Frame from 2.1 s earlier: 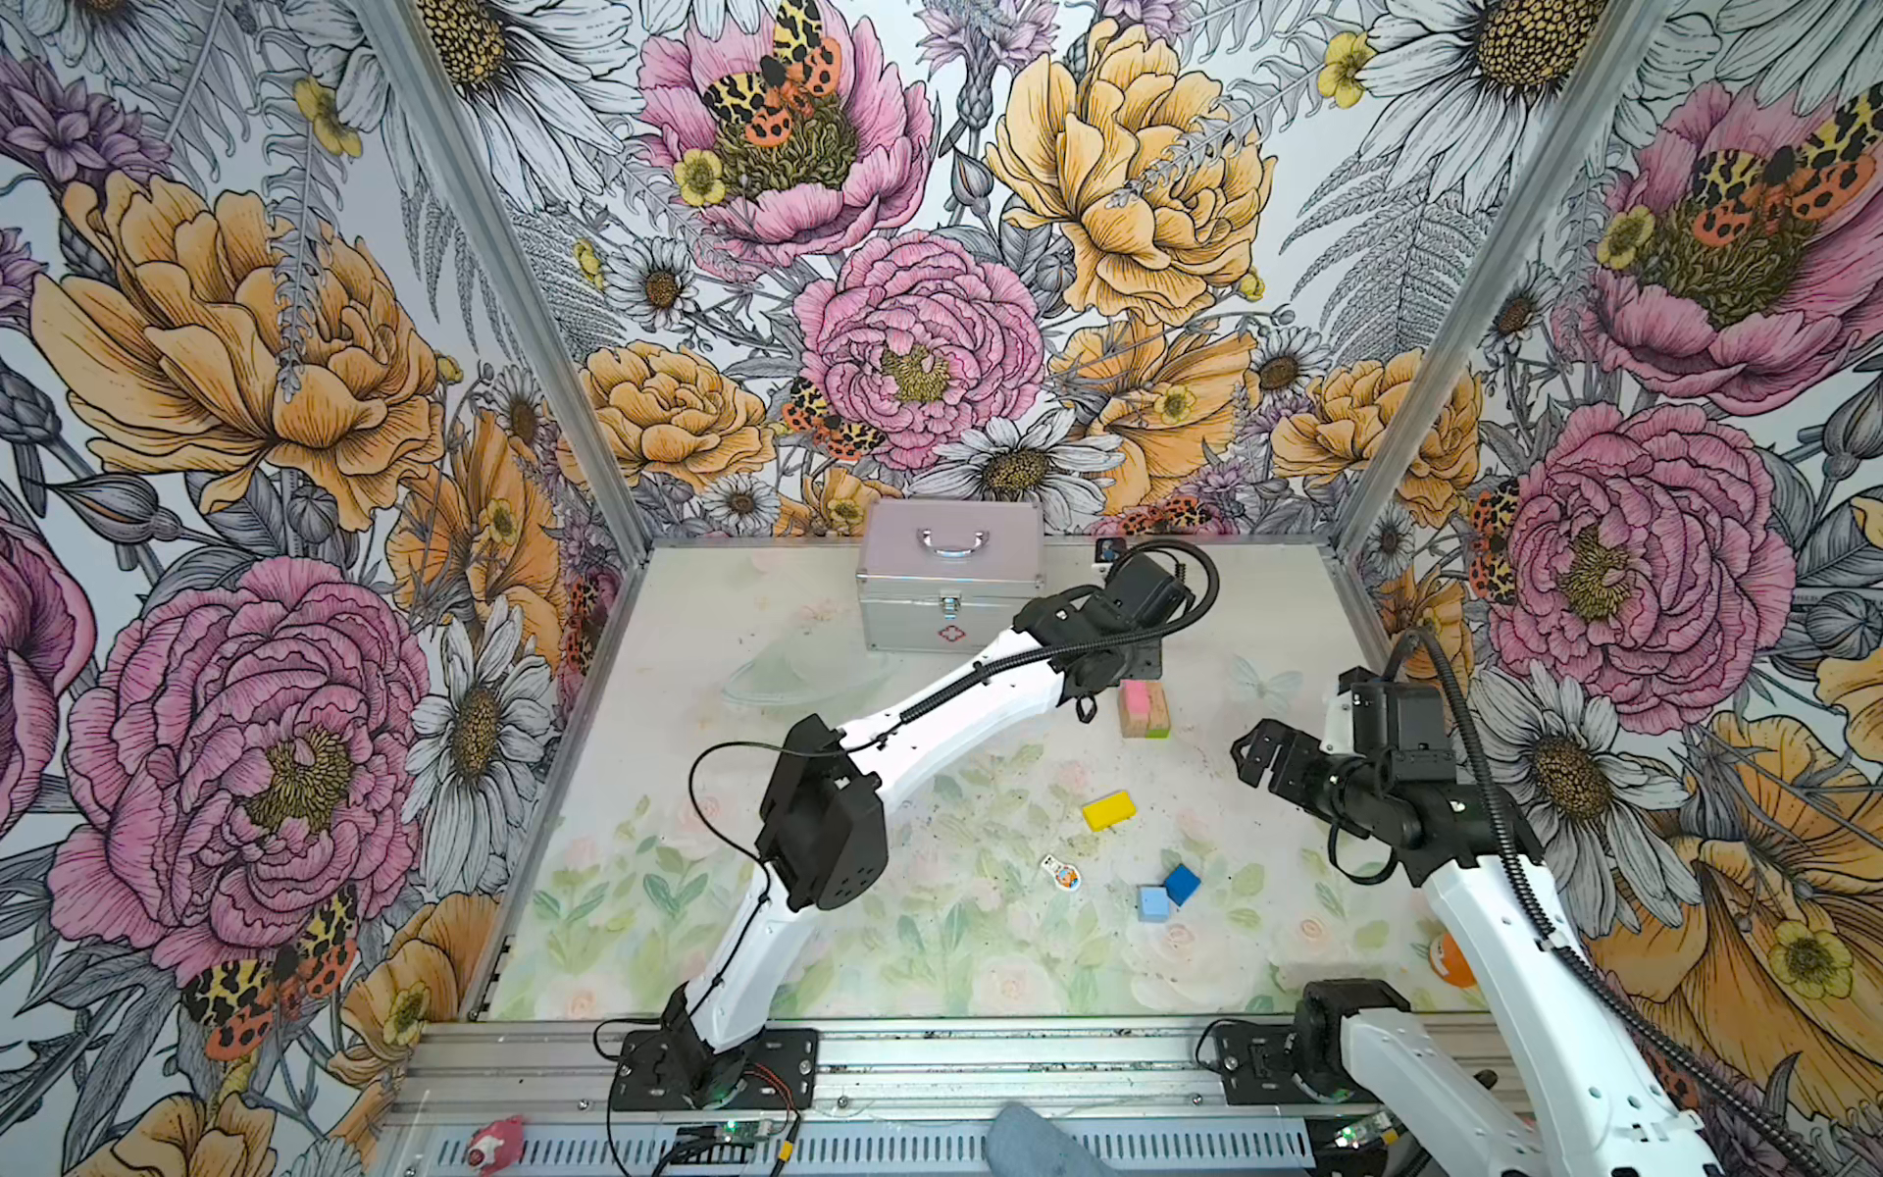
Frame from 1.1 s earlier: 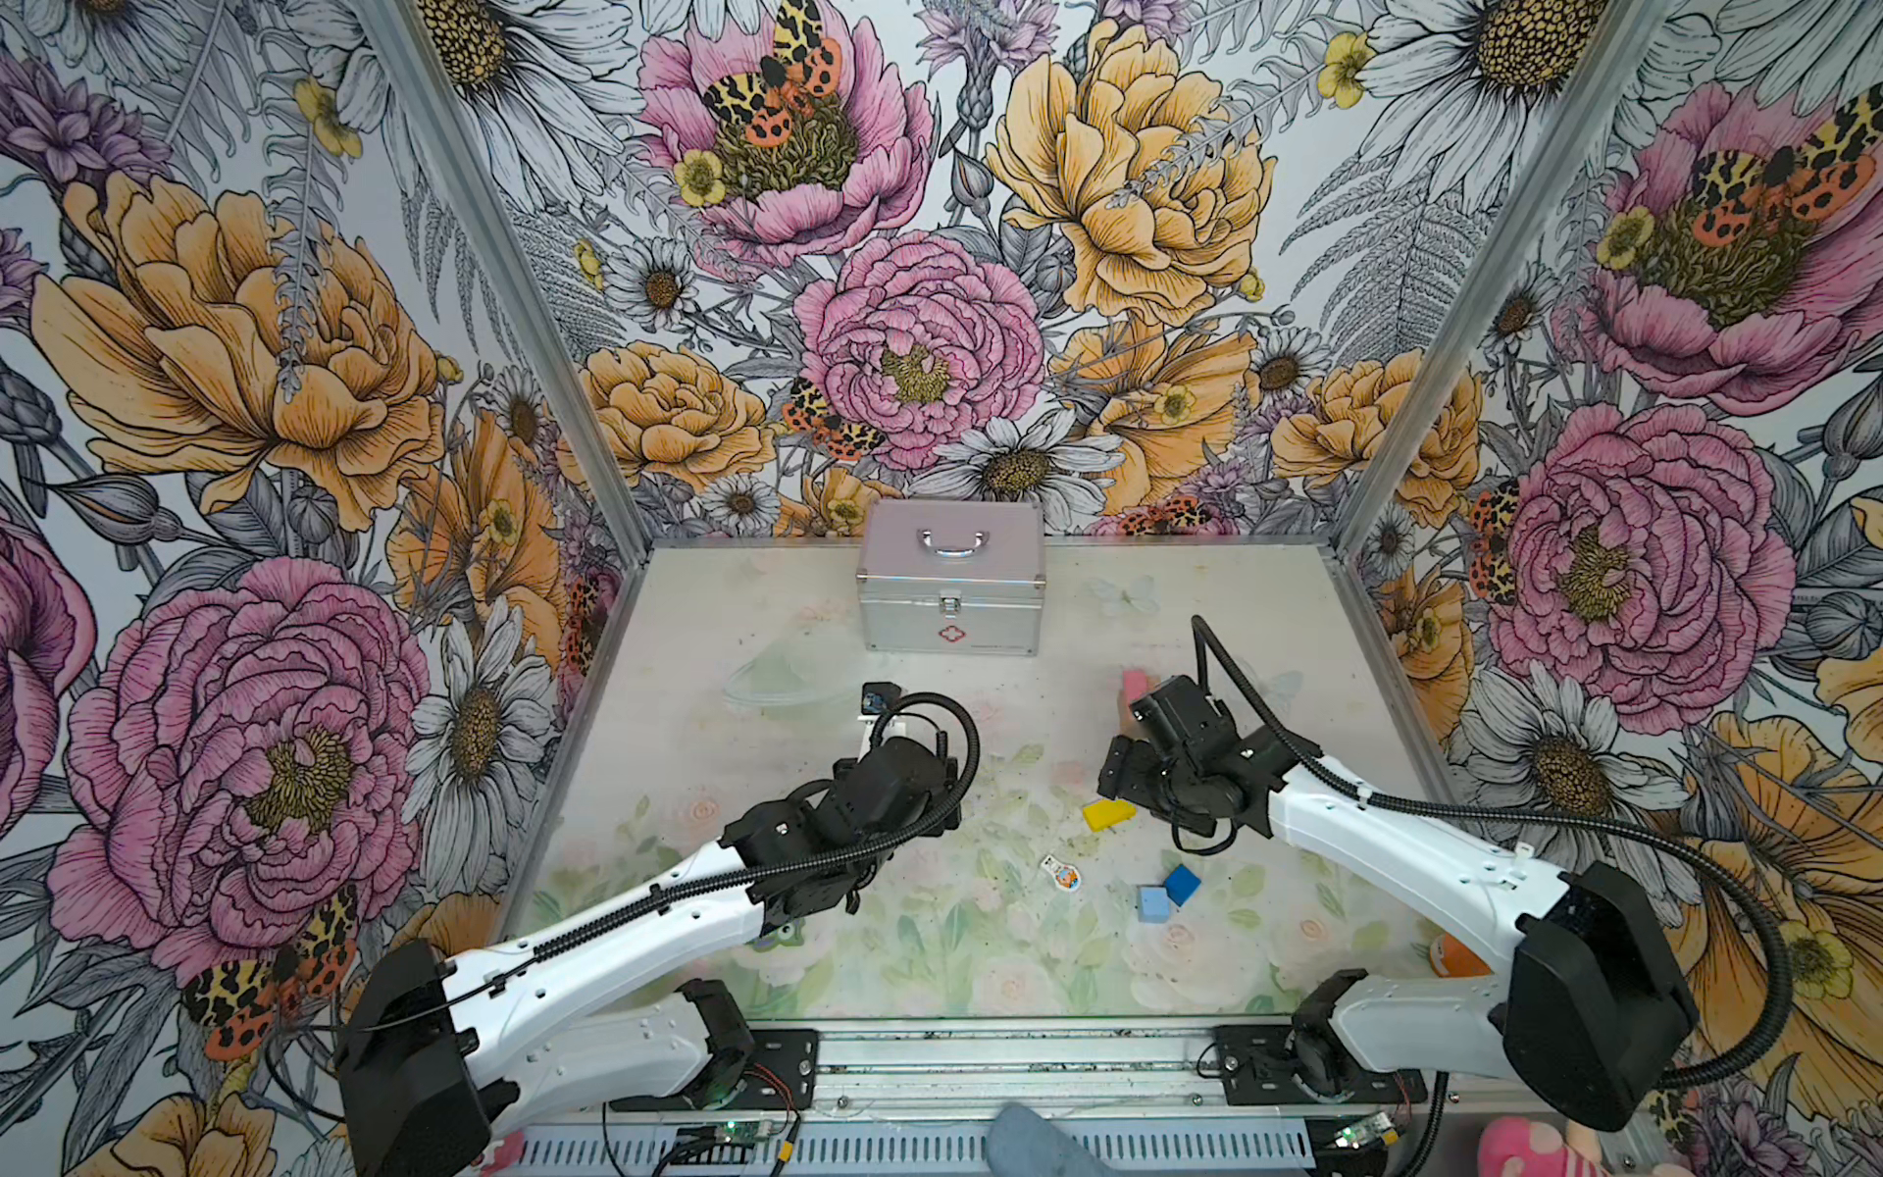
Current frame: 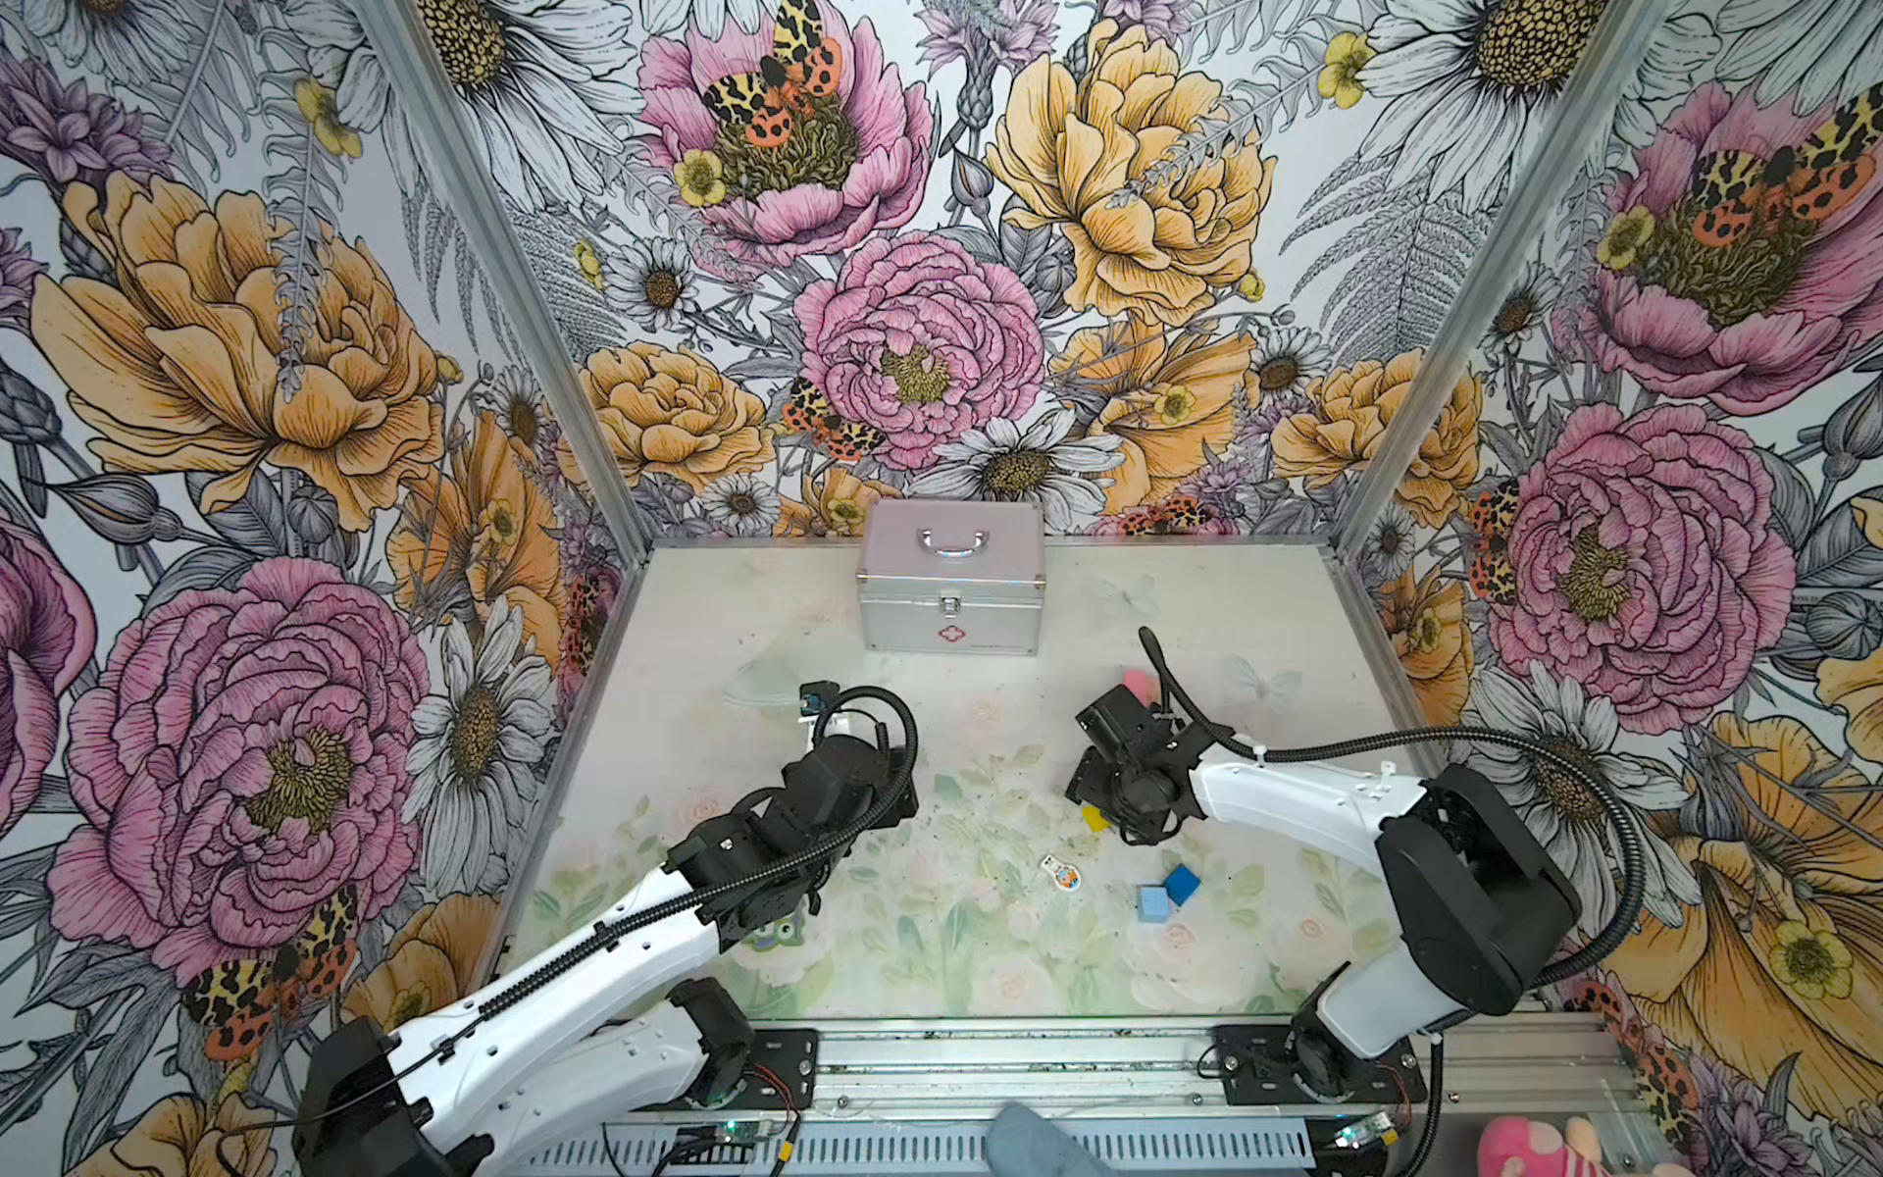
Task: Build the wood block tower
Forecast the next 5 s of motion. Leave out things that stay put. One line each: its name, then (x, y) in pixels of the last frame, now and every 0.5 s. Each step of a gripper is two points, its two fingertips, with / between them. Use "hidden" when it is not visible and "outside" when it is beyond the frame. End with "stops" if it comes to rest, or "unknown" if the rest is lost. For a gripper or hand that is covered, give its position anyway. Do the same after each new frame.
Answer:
yellow rectangular block: (1106, 809) (1106, 809) (1097, 812) (1097, 812) hidden hidden (1107, 809) (1113, 806) (1123, 794) (1164, 750) (1182, 714)
robot's left gripper: (841, 761)/(908, 753) (835, 763)/(903, 753) (826, 771)/(893, 761) (825, 776)/(891, 764) (820, 779)/(886, 767) (819, 779)/(885, 767) (823, 783)/(889, 772) (829, 775)/(895, 764) (830, 771)/(898, 760) (844, 765)/(921, 757) (961, 712)/(1032, 722)
robot's right gripper: (1076, 790)/(1124, 818) (1082, 800)/(1119, 821) (1077, 796)/(1108, 807) (1079, 801)/(1115, 806) (1078, 809)/(1107, 814) (1078, 809)/(1115, 813) (1088, 798)/(1116, 802) (1089, 795)/(1116, 799) (1096, 785)/(1119, 789) (1159, 737)/(1181, 743) (1169, 695)/(1190, 700)

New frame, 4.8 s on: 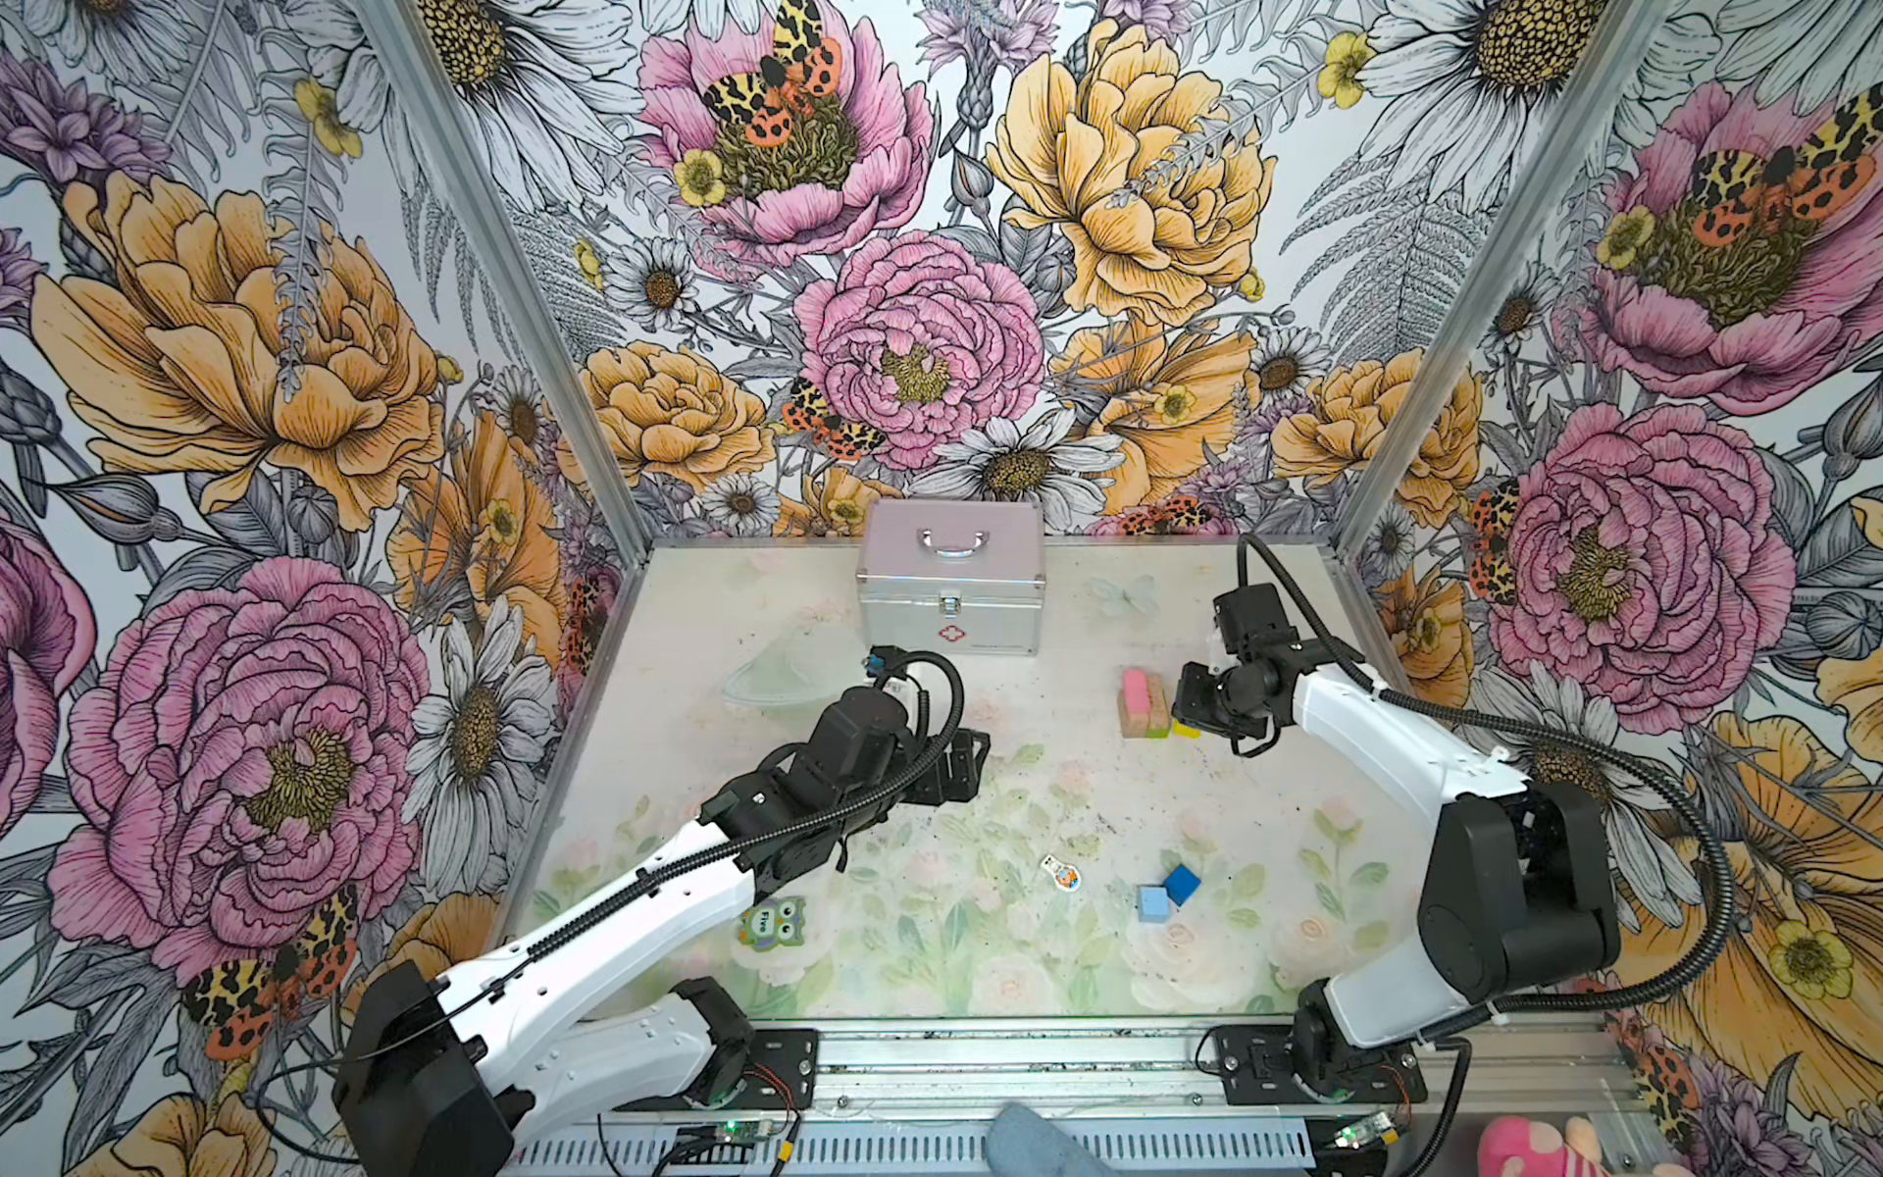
yellow rectangular block: (1189, 724) (1171, 700) stops
robot's left gripper: (913, 738)/(987, 742) (999, 690)/(1069, 706) (1002, 693)/(1072, 709) (1004, 692)/(1074, 708) (1005, 693)/(1075, 709) (1006, 693)/(1075, 709) (1005, 693)/(1075, 709) (1005, 693)/(1075, 709) (1005, 693)/(1075, 709) (995, 688)/(1064, 704) (966, 689)/(1035, 702)
robot's right gripper: (1175, 711)/(1196, 717) (1160, 687)/(1180, 692) (1163, 688)/(1182, 692) (1157, 690)/(1176, 694) (1155, 690)/(1175, 694) (1153, 692)/(1175, 697) (1155, 691)/(1178, 696) (1152, 684)/(1178, 690) (1141, 679)/(1191, 694) (1125, 675)/(1177, 687) (1122, 675)/(1175, 687)

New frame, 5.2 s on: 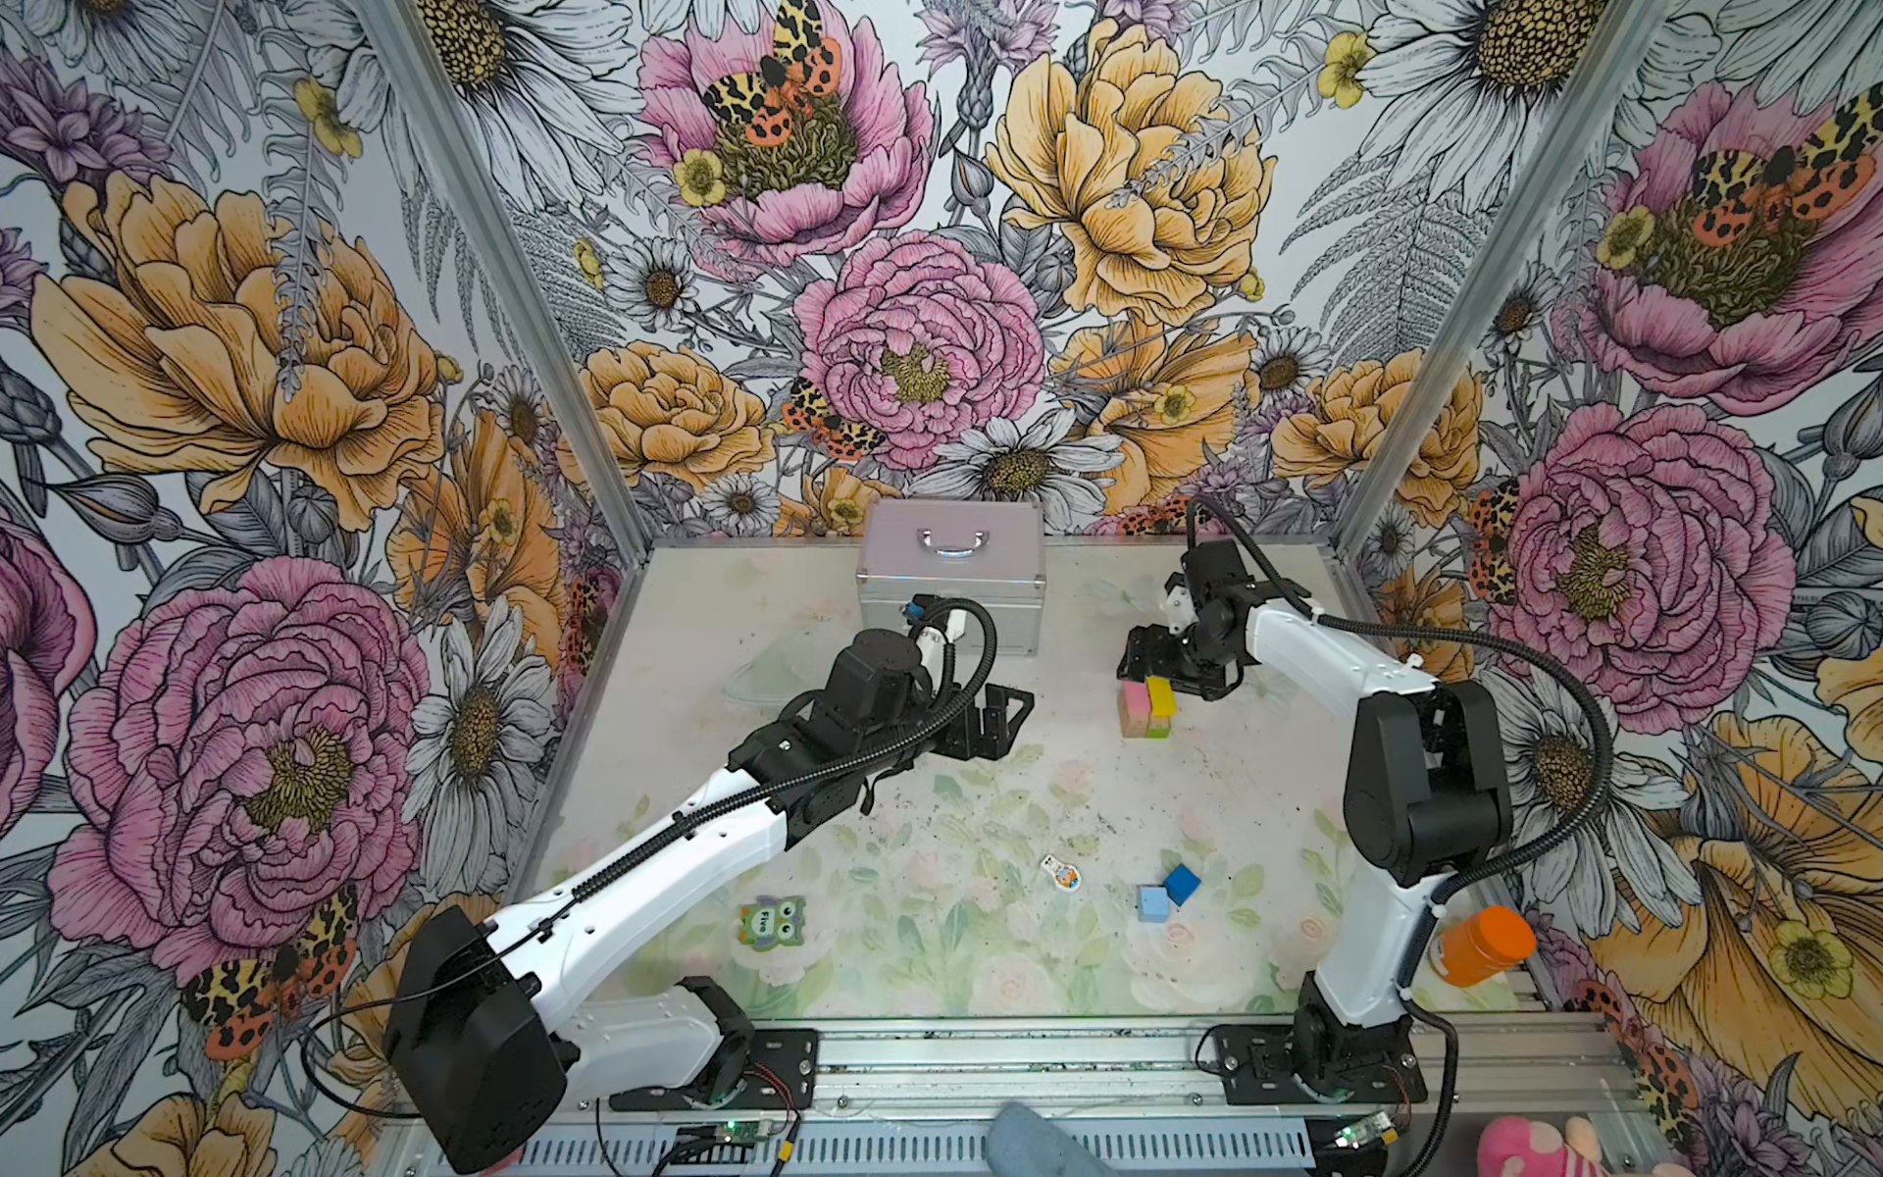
robot's left gripper: (962, 689)/(1031, 701) (959, 687)/(1028, 698) (953, 692)/(1021, 703) (960, 755)/(1032, 779) (988, 870)/(1068, 910) (998, 864)/(1084, 908) (896, 771)/(978, 791) (954, 790)/(1027, 831) (966, 776)/(1035, 825) stops
robot's right gripper: (1120, 674)/(1172, 685) (1118, 671)/(1170, 682) (1130, 664)/(1184, 675) (1156, 718)/(1213, 727) (1155, 817)/(1208, 819) (1170, 841)/(1215, 847) (1171, 854)/(1222, 870) (1170, 858)/(1220, 879) (1167, 860)/(1218, 881) stops

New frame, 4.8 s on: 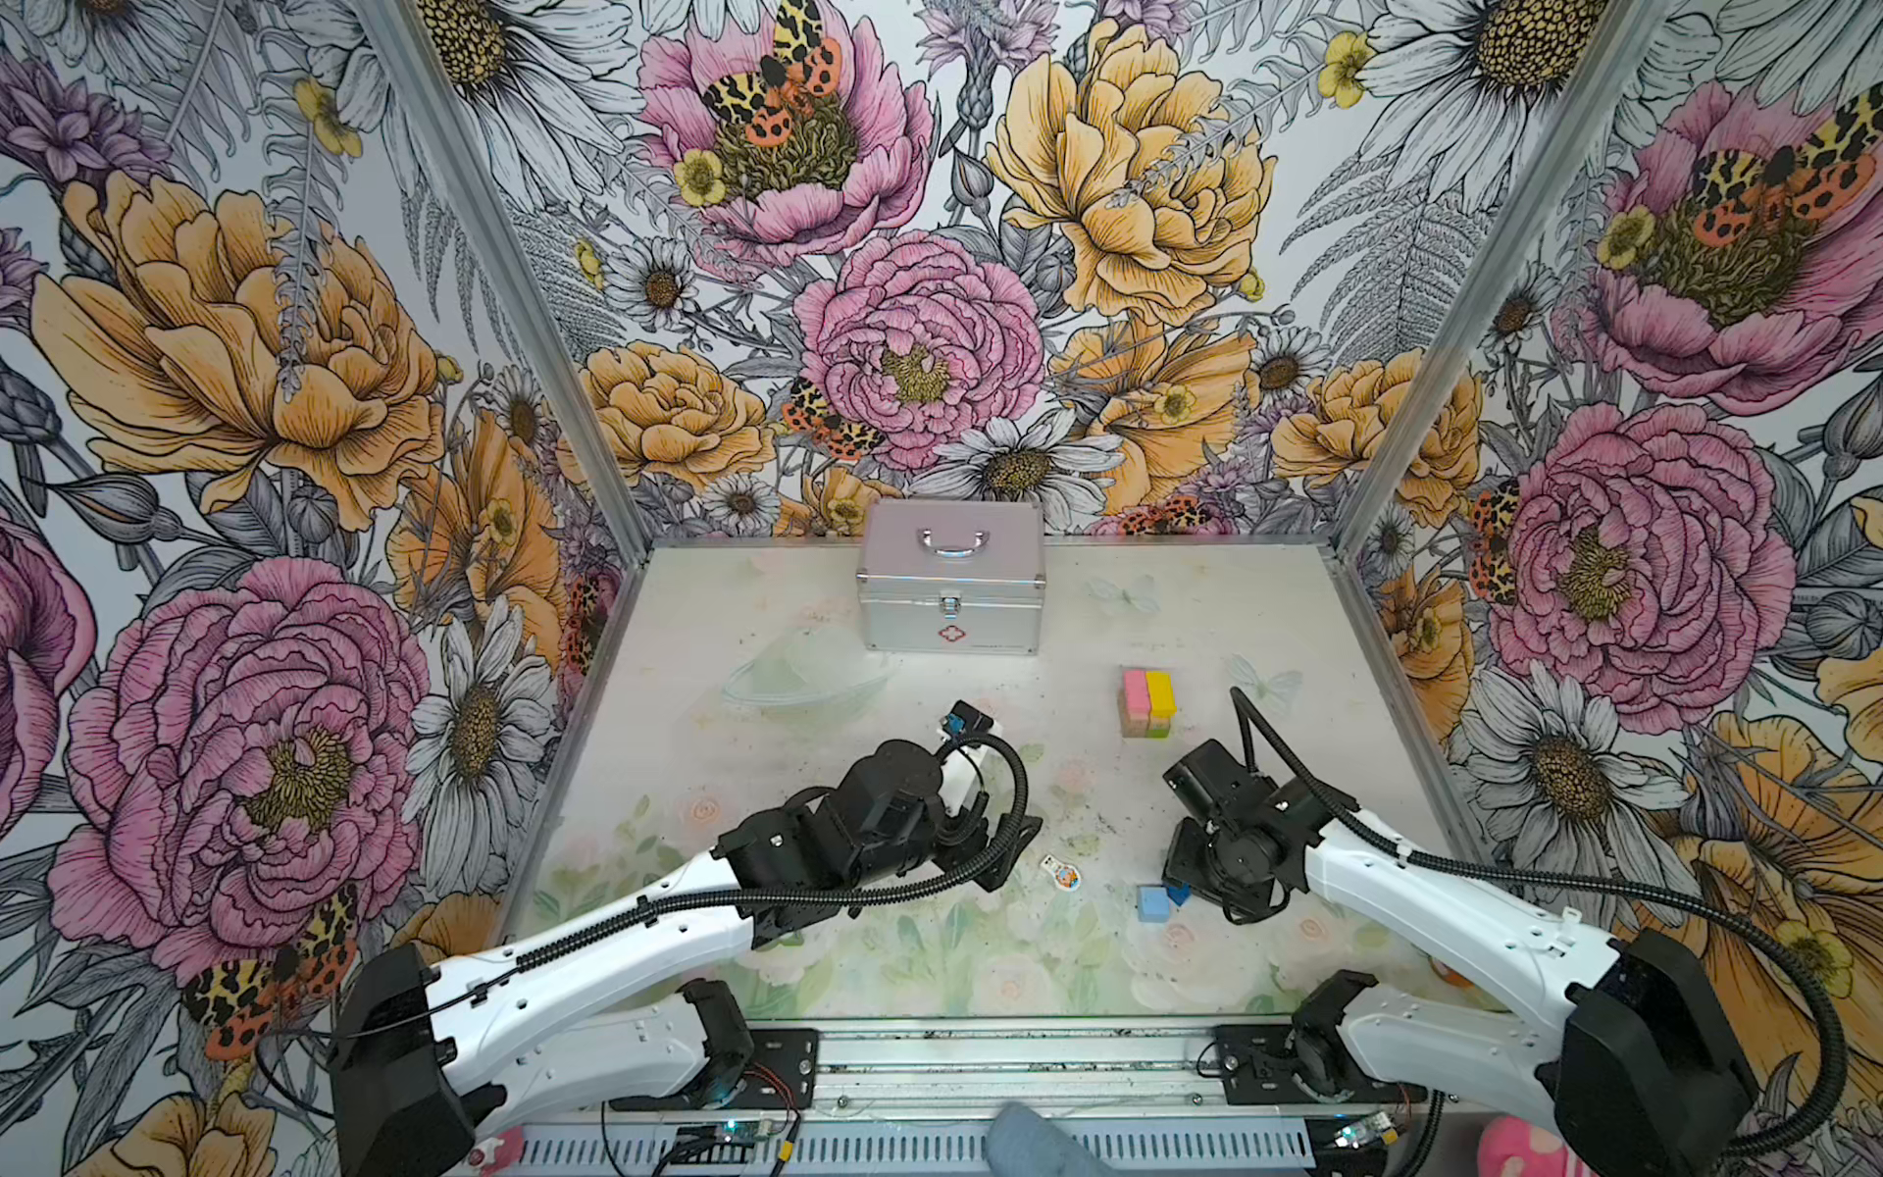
dark blue cube: (1180, 883) (1180, 883) (1179, 880) (1177, 877) (1180, 868) (1177, 861) (1173, 791) (1165, 717) (1158, 669) stops
robot's left gripper: (970, 776)/(1038, 825) (968, 772)/(1035, 819) (962, 766)/(1030, 811) (961, 765)/(1029, 808) (959, 764)/(1027, 806) (959, 767)/(1028, 806) (966, 755)/(1035, 794) (959, 743)/(1030, 779) (946, 724)/(1018, 754) stops
robot's right gripper: (1171, 874)/(1215, 893) (1167, 876)/(1212, 895) (1168, 879)/(1201, 892) (1167, 868)/(1194, 878) (1170, 858)/(1195, 865) (1168, 851)/(1194, 857) (1158, 796)/(1182, 801) (1147, 686)/(1170, 689) stops

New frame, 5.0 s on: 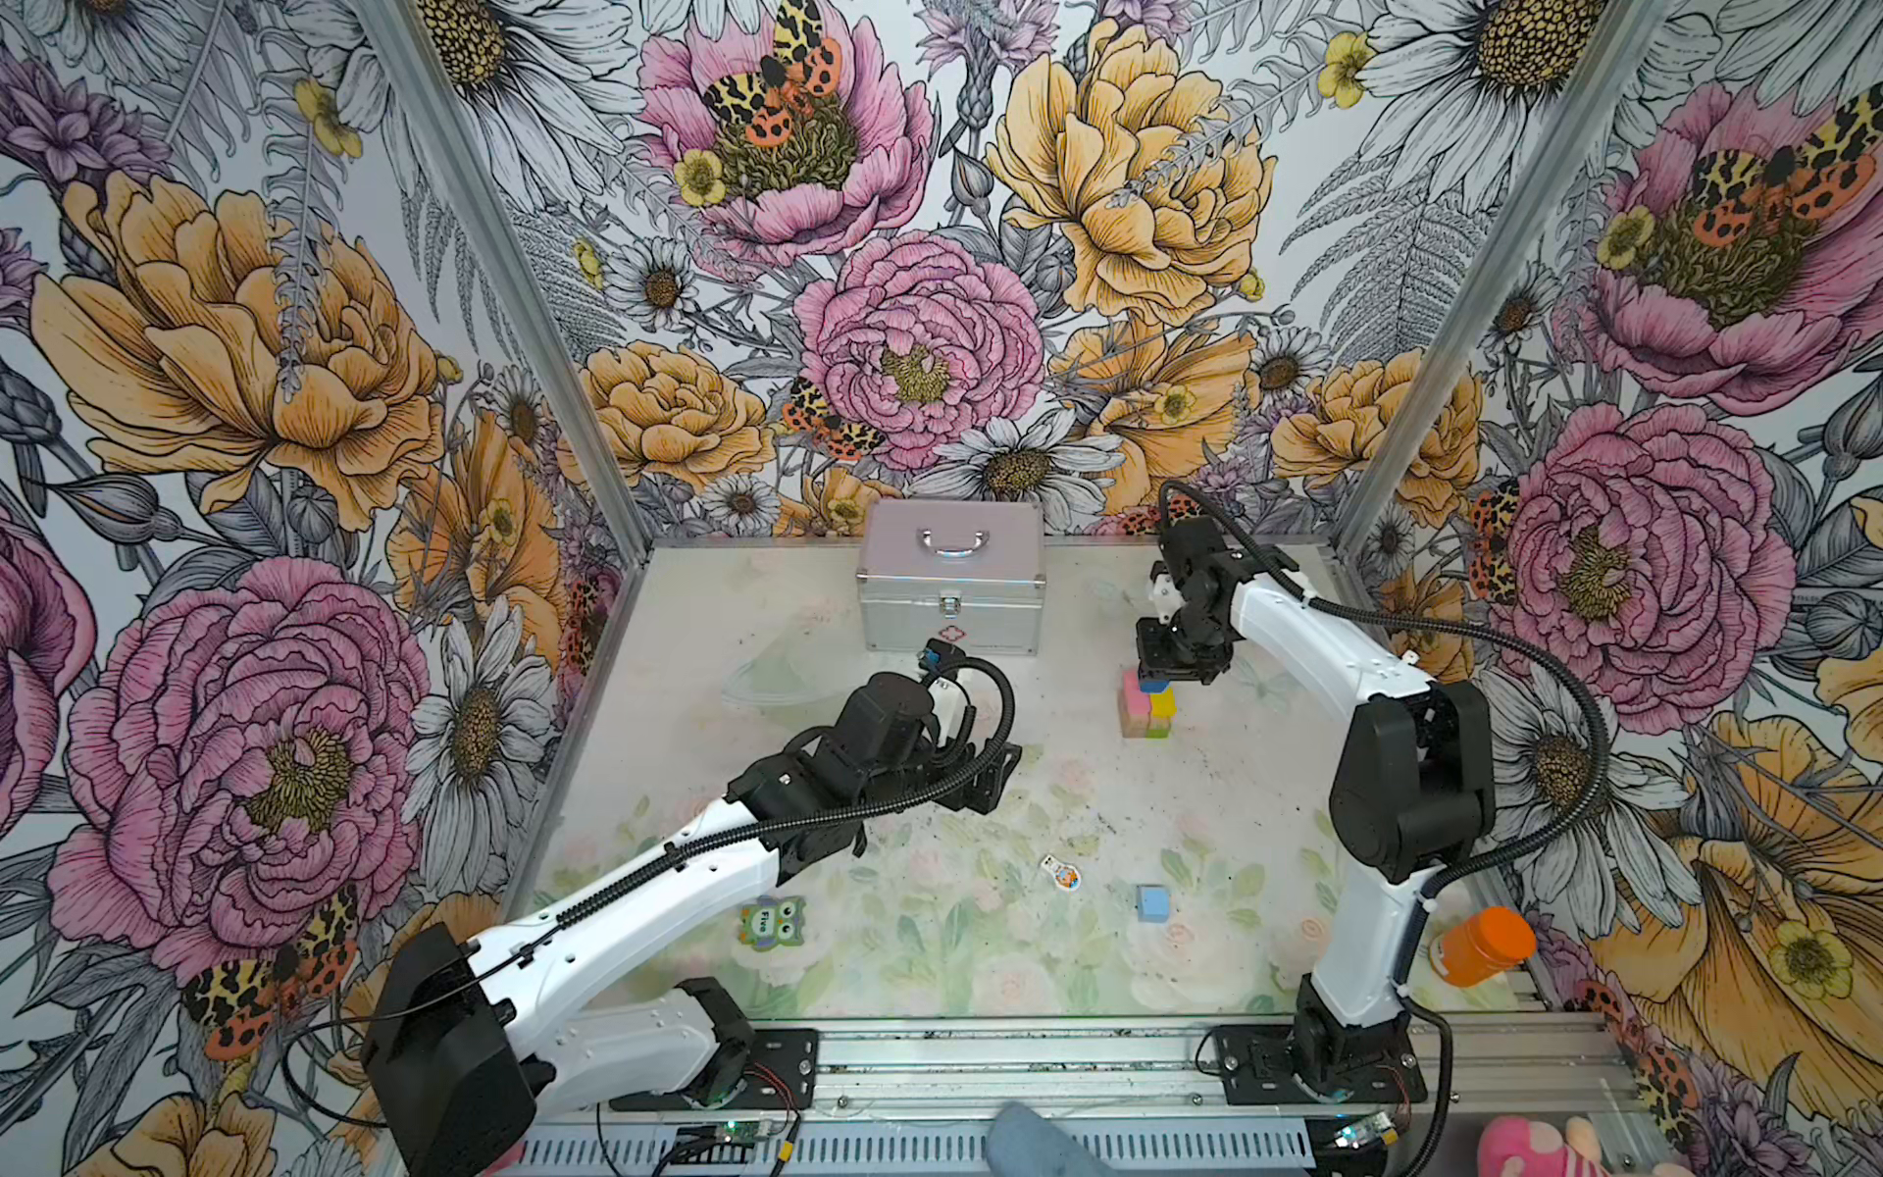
robot's left gripper: (946, 725)/(1018, 754) (943, 720)/(1015, 747) (941, 719)/(1013, 745) (941, 718)/(1014, 744) (941, 718)/(1014, 744) (940, 719)/(1012, 745) (939, 719)/(1011, 745) (928, 723)/(1000, 748) (928, 792)/(997, 820) (943, 850)/(1015, 892) (942, 863)/(1016, 902)
robot's right gripper: (1143, 675)/(1164, 675) (1138, 676)/(1159, 676) (1143, 674)/(1164, 675) (1145, 670)/(1166, 671) (1143, 667)/(1166, 668) (1142, 667)/(1165, 667) (1137, 671)/(1169, 672) (1141, 650)/(1180, 652) (1149, 746)/(1192, 746) (1152, 865)/(1197, 864) (1140, 891)/(1183, 891)

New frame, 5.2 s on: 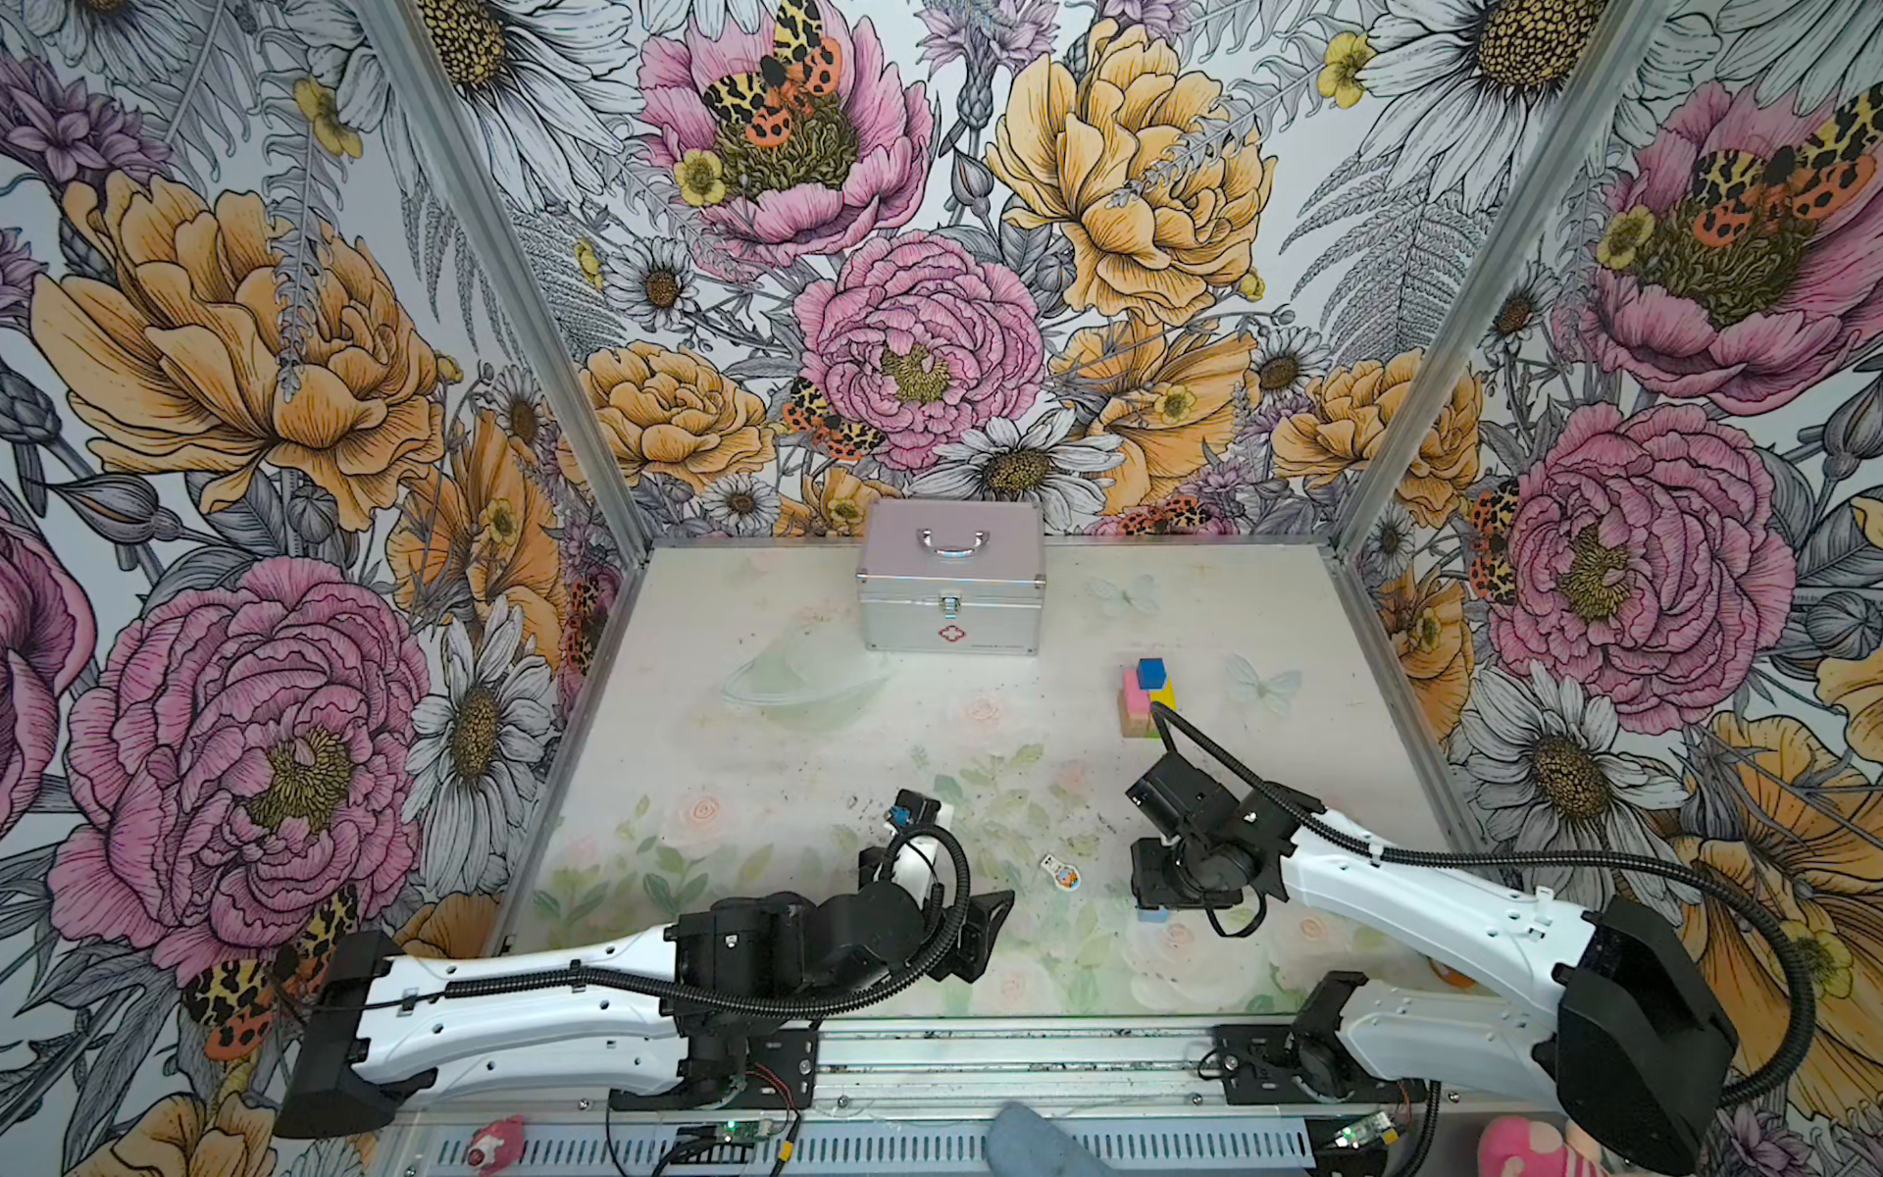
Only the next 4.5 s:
light blue cube: (1153, 903) hidden hidden hidden (1165, 715) (1162, 700) stops
robot's left gripper: (936, 860)/(1011, 899) (930, 850)/(1006, 885) (919, 836)/(996, 867) (903, 796)/(980, 820) (916, 743)/(991, 763) (921, 728)/(993, 745) (922, 726)/(994, 742) (919, 723)/(990, 738) stops
robot's right gripper: (1135, 888)/(1177, 888) (1143, 900)/(1176, 901) (1144, 898)/(1169, 898) (1135, 821)/(1160, 821) (1153, 718)/(1176, 719) (1153, 698)/(1175, 698) stops

